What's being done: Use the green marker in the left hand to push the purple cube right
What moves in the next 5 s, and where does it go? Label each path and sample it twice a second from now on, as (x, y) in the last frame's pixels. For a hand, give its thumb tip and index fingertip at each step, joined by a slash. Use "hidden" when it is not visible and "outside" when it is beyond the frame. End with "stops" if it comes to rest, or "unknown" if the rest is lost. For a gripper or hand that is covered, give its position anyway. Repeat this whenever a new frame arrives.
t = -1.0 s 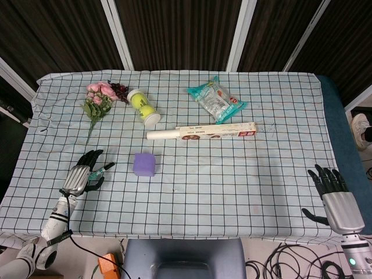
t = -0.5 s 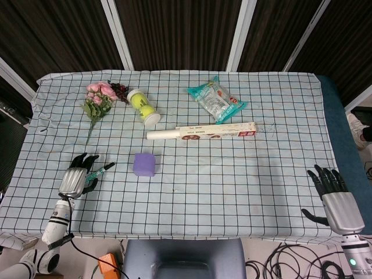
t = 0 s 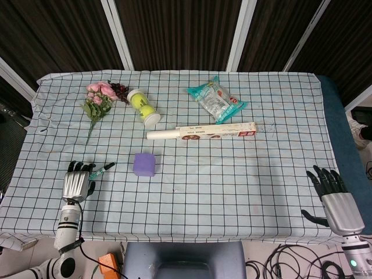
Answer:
green marker with black cap: (99, 171) (99, 172) (98, 172) (98, 170) (100, 163) (116, 165) (131, 166) (145, 169) (155, 171) (109, 166) (108, 163)
purple cube: (144, 164) (144, 164) (144, 164) (144, 164) (144, 164) (144, 164) (159, 166) (174, 168) (185, 169) stops
left robot hand: (94, 182)/(95, 165) (94, 180)/(93, 169) (93, 179)/(92, 172) (92, 177)/(92, 169) (93, 169)/(94, 161) (110, 170)/(113, 162) (125, 169)/(128, 162) (138, 172)/(142, 165) (146, 173)/(151, 167) (103, 170)/(105, 163) (99, 171)/(106, 146)
right robot hand: (302, 210)/(307, 171) (302, 210)/(308, 171) (302, 210)/(308, 171) (302, 210)/(308, 171) (303, 209)/(309, 170) (303, 210)/(309, 171) (305, 210)/(312, 170) stops

